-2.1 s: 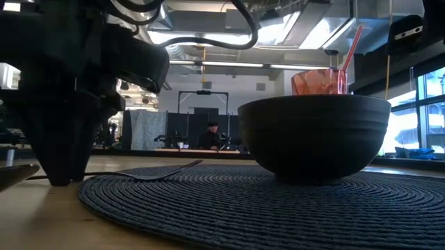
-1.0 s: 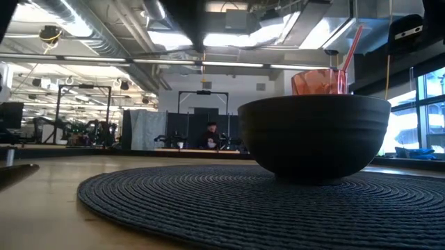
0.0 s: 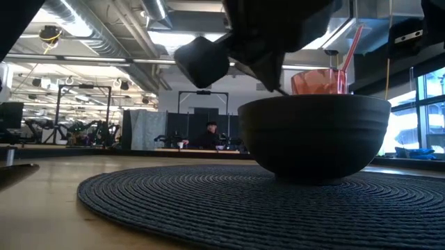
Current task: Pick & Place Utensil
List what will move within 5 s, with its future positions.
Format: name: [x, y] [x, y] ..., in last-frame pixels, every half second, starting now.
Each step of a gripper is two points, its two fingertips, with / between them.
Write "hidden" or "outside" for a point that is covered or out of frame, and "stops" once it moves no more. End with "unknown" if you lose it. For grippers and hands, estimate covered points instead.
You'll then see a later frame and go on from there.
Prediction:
metal fork: [291, 97] [293, 118] [296, 125] [296, 132] stops
robot's left gripper: [273, 87]/[273, 88] [273, 106]/[272, 107] [273, 107]/[272, 108] [278, 99]/[270, 103] outside outside [95, 103]/[94, 102] [80, 101]/[80, 101] [6, 121]/[5, 120] outside outside
robot's right gripper: [443, 2]/[439, 4] [443, 2]/[439, 4] [443, 4]/[439, 5] [443, 4]/[439, 5] outside outside/[444, 10] stops

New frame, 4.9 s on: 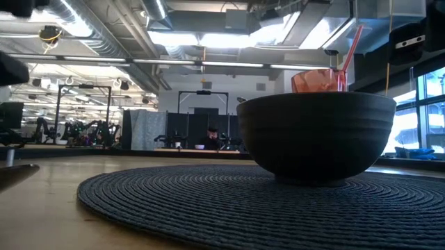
metal fork: [296, 132] [296, 132] [296, 132] [296, 132] [296, 132] [296, 132] [296, 132] [296, 132] hidden hidden [268, 162]
metal spoon: [13, 176] [13, 176] [76, 76] [161, 29] [259, 54] [306, 81] [314, 100] hidden hidden hidden hidden
black bowl: [316, 136] [316, 136] [316, 136] [316, 136] [316, 136] [316, 136] [316, 136] [316, 136] [334, 135] [330, 128] [304, 120]
robot's left gripper: outside outside outside [143, 25]/[143, 25] [230, 77]/[230, 77] [286, 71]/[286, 71] [300, 84]/[299, 84] [311, 100]/[311, 100] [313, 113]/[312, 113] [316, 113]/[310, 116] [309, 50]/[306, 53]
robot's right gripper: outside/[444, 12] outside/[444, 12] outside/[444, 10] outside/[444, 11] outside/[444, 15] outside/[444, 19] stops

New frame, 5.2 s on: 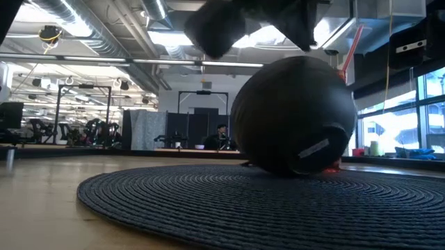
metal fork: [268, 162] [264, 164] [264, 164] [264, 164] [264, 164] [264, 164] [264, 164] [239, 163] [197, 162] [176, 161] [168, 162]
black bowl: [293, 117] [280, 117] [274, 119] [274, 119] [274, 119] [274, 119] [274, 119] [266, 108] [253, 89] [249, 91] [251, 107]
robot's left gripper: [307, 43]/[306, 44] outside outside outside [274, 27]/[275, 25] [267, 46]/[272, 30] [262, 75]/[267, 59] [262, 96]/[265, 86] [261, 89]/[261, 88] [257, 62]/[257, 61] [254, 101]/[254, 101]

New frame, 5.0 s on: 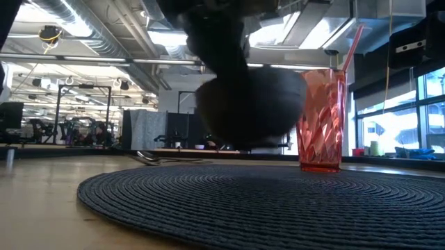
black bowl: [251, 107] [266, 132] [269, 138] stops
robot's left gripper: [254, 101]/[254, 101] [272, 129]/[271, 130] [243, 74]/[229, 70] [173, 5]/[170, 2] [157, 50]/[157, 50] [150, 87]/[150, 87] [158, 79]/[158, 79] [162, 116]/[162, 116] [172, 132]/[170, 133] [176, 133]/[165, 136] [169, 157]/[159, 160]
robot's right gripper: outside outside/[444, 24] outside outside outside [441, 6]/[438, 7] [429, 6]/[426, 7] outside outside outside outside

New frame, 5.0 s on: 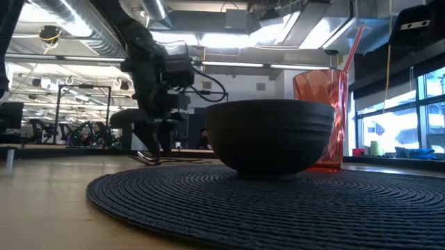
metal spoon: [164, 158] [164, 158] [163, 159] [161, 142] [196, 96] [225, 45] [264, 64] [303, 83] [314, 97] [315, 102] [309, 109]
robot's left gripper: [169, 157]/[159, 160] [166, 165]/[160, 166] [163, 165]/[163, 165] [164, 145]/[164, 145] [202, 97]/[202, 97] [242, 32]/[242, 32] [319, 77]/[319, 77] [317, 97]/[317, 97] [307, 112]/[307, 112] [300, 122]/[300, 122] [292, 131]/[292, 131]

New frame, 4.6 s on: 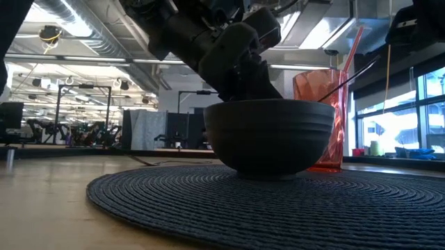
metal fork: [168, 162] [168, 162] [168, 162] [168, 162] [168, 162] [168, 162] [168, 162] [168, 162] [171, 153] [186, 111] [201, 69]
metal spoon: [315, 103] [308, 111] [315, 115] stops
robot's left gripper: [299, 123]/[299, 123] [292, 131]/[292, 131] [297, 125]/[298, 124] [262, 56]/[259, 52] [192, 79]/[193, 79] [171, 127]/[172, 127] [179, 154]/[184, 158] [177, 161]/[183, 163] [176, 169]/[177, 171] [190, 144]/[190, 144] [238, 62]/[238, 62]
robot's right gripper: outside outside outside outside outside outside outside/[424, 0] [426, 5]/[423, 6] [426, 5]/[423, 6] [426, 5]/[423, 6] outside

